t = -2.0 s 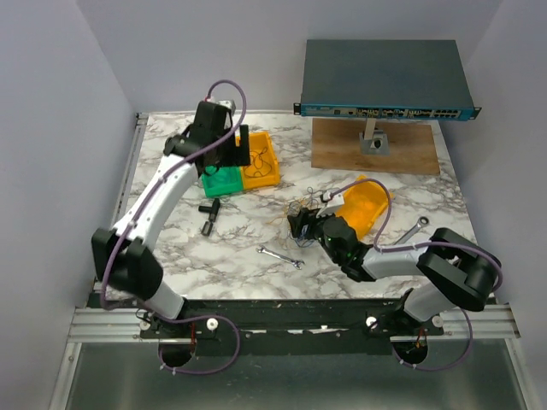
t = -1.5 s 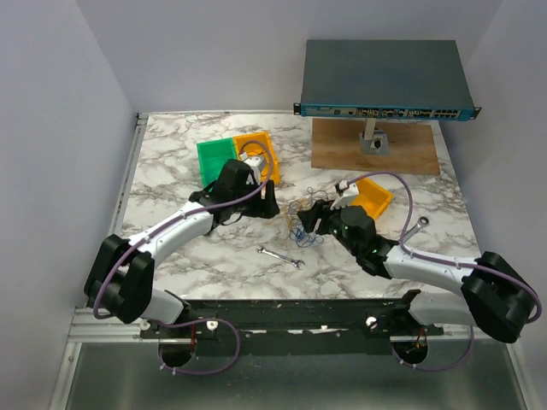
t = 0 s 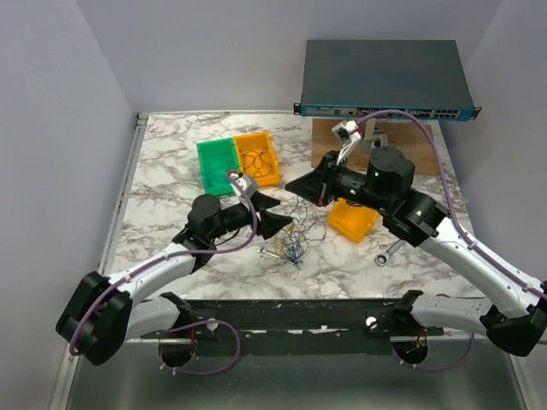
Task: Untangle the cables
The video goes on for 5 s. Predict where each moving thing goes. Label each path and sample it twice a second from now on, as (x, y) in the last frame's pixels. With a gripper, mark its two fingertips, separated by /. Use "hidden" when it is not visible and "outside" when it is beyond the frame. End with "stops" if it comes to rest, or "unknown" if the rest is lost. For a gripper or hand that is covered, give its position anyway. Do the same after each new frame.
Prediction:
thin blue cable: (297, 226) (326, 177) (356, 128) (343, 149) (301, 195) (285, 204) (274, 209) (268, 214) (250, 205) (229, 183) (218, 172)
robot's left gripper: (281, 202)/(292, 218) (303, 205)/(312, 218) (296, 212)/(305, 217) (270, 202)/(288, 213) (261, 196)/(281, 215) (272, 201)/(287, 225) (281, 202)/(293, 220) (287, 210)/(287, 210) (269, 191)/(269, 191) (224, 133)/(224, 133) (224, 127)/(224, 127)
robot's right gripper: (286, 185)/(287, 185) (282, 165)/(282, 165) (366, 56)/(366, 56) (334, 98)/(335, 98) (284, 165)/(284, 165) (265, 192)/(266, 192) (258, 193)/(258, 192) (271, 181)/(276, 178) (313, 189)/(330, 186) (314, 213)/(329, 209) (315, 218)/(328, 212)

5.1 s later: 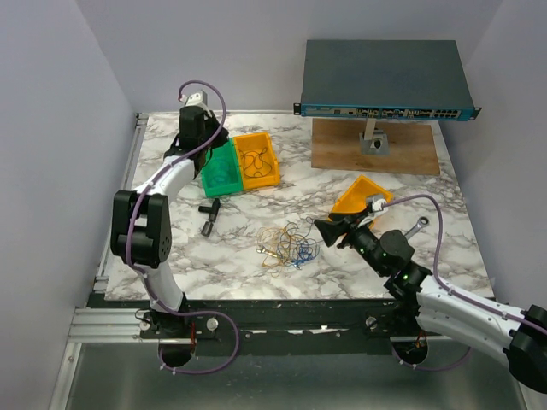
robot's left gripper: (225, 131)/(225, 131) (220, 154)/(220, 154) (221, 169)/(234, 165) (207, 161)/(234, 154) (216, 149)/(237, 144) (220, 143)/(231, 140) (224, 150)/(226, 150) (219, 165)/(220, 165) (217, 168)/(227, 165) (223, 177)/(243, 173) (250, 204)/(274, 208)
robot's right gripper: (316, 219)/(329, 213) (317, 222)/(331, 216) (317, 222)/(331, 216) (313, 224)/(328, 219) (303, 222)/(319, 218) (305, 219)/(321, 215) (306, 223)/(322, 219) (306, 223)/(322, 218) (305, 225)/(321, 221) (300, 233)/(315, 230) (297, 228)/(316, 224)

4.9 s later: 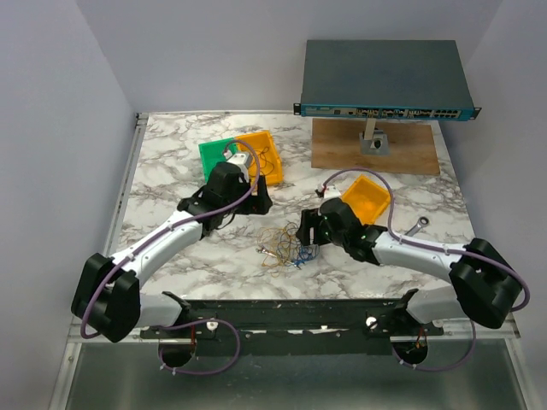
thin blue cable: (301, 251) (301, 251) (301, 251) (301, 246) (300, 238) (297, 233) stops
thin dark purple cable: (301, 237) (303, 237) (300, 235) (295, 210) (300, 180) (301, 158) (305, 145) (313, 132) (316, 152) (324, 154) (340, 148)
thin dark purple cable: (294, 243) (294, 243) (294, 243) (295, 239) (295, 231) stops
thin yellow cable: (279, 245) (279, 245) (279, 245) (280, 244) (282, 241) (280, 237) (276, 233) (273, 232) (276, 236) stops
robot's left gripper: (247, 200)/(271, 202) (261, 216)/(281, 224) (268, 211)/(287, 221) (274, 211)/(291, 222) (283, 221)/(299, 227) (272, 224)/(285, 228) (244, 214)/(246, 214) (230, 206)/(237, 205) (220, 208)/(243, 205) (269, 200)/(286, 207) (290, 206)/(306, 212)
robot's right gripper: (298, 233)/(317, 229) (303, 226)/(319, 223) (311, 209)/(311, 209) (298, 173)/(298, 173) (307, 128)/(307, 128) (333, 74)/(333, 74) (347, 68)/(347, 68) (379, 52)/(379, 52) (354, 88)/(354, 88) (352, 91)/(352, 91) (383, 83)/(383, 83)

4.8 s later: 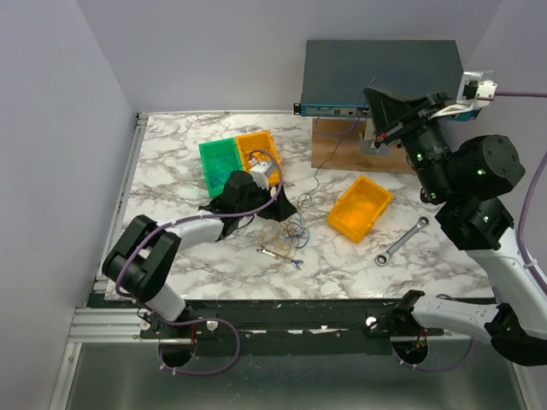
thin blue cable: (296, 231) (298, 232) (268, 224) (246, 222) stops
thin dark purple cable: (330, 152) (355, 144) (361, 150) (334, 176) (306, 217) (306, 237) (307, 232) (311, 206) (318, 183) (338, 183) (306, 151)
thin dark purple cable: (292, 227) (294, 227) (263, 223) (244, 222) (245, 223) (245, 222) (245, 222) (243, 223) stops
thin yellow cable: (279, 237) (280, 236) (256, 233) (239, 232) (237, 233) (237, 234) stops
robot's left gripper: (280, 204)/(296, 209) (303, 213)/(303, 213) (254, 209)/(255, 209) (235, 209)/(235, 208) (237, 205)/(237, 205) (238, 203)/(238, 203) (238, 204)/(238, 204) (238, 205)/(238, 205) (237, 209)/(237, 209) (233, 208)/(233, 208) (231, 207)/(241, 206)
robot's right gripper: (367, 86)/(368, 86) (403, 80)/(403, 80) (474, 91)/(474, 91) (373, 129)/(373, 129) (301, 202)/(320, 195) (283, 218)/(304, 209) (274, 210)/(294, 204) (291, 194)/(291, 194) (347, 150)/(347, 150) (355, 140)/(355, 140) (310, 88)/(311, 88)

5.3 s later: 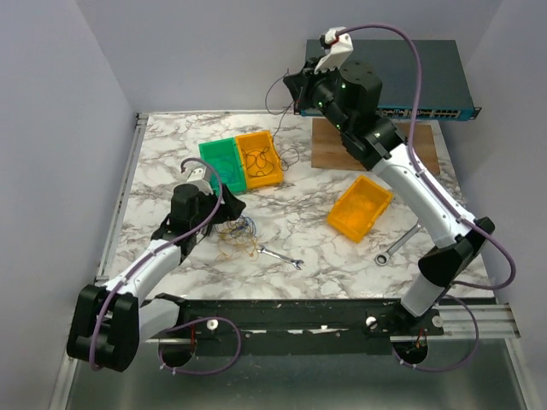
thin dark purple cable: (281, 128) (259, 137) (258, 152) (259, 161) stops
robot's left gripper: (226, 205)/(245, 204) (218, 205)/(239, 203) (218, 207)/(240, 205) (218, 207)/(240, 205) (218, 207)/(240, 205) (214, 211)/(236, 207) (216, 218)/(233, 214) (218, 215)/(230, 214) (218, 215)/(230, 213) (220, 217)/(229, 216) (227, 214)/(227, 214)
robot's right gripper: (285, 79)/(285, 79) (253, 78)/(253, 78) (253, 109)/(253, 109) (258, 145)/(258, 145) (256, 159)/(264, 156) (254, 156)/(275, 148) (265, 170)/(282, 165) (264, 154)/(274, 152) (268, 157)/(268, 156) (256, 163)/(266, 159) (255, 193)/(272, 185)

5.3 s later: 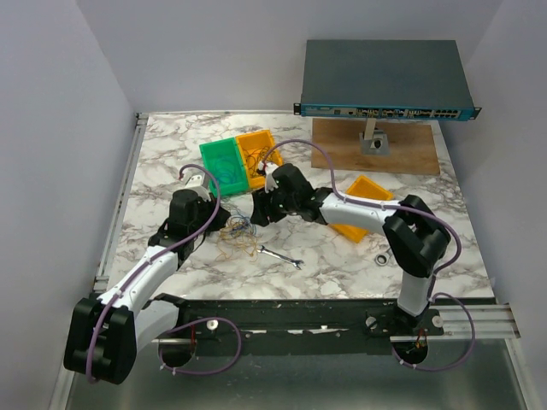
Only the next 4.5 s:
thin blue cable: (241, 225) (241, 225) (258, 214) (307, 198) (326, 200) (320, 196) (279, 264) (280, 265) (280, 265) (295, 248)
thin dark purple cable: (238, 226) (238, 225) (253, 216) (291, 203) (312, 201) (306, 196) (277, 256) (281, 259) (284, 259) (300, 243)
thin yellow cable: (236, 238) (236, 238) (241, 234) (248, 219) (227, 214) (235, 220) (234, 218) (266, 219) (265, 200) (249, 177)
robot's left gripper: (229, 213)/(229, 213) (229, 213)/(230, 213) (226, 211)/(226, 211) (215, 209)/(215, 209) (186, 213)/(186, 213) (199, 211)/(199, 211) (227, 189)/(227, 189) (265, 197)/(265, 197) (259, 178)/(259, 178) (179, 157)/(179, 157)
robot's right gripper: (252, 220)/(263, 214) (246, 228)/(252, 225) (266, 218)/(266, 218) (343, 186)/(344, 186) (359, 187)/(359, 187) (345, 182)/(345, 182) (303, 232)/(319, 220) (280, 230)/(291, 211) (276, 220)/(276, 220) (308, 186)/(308, 186)

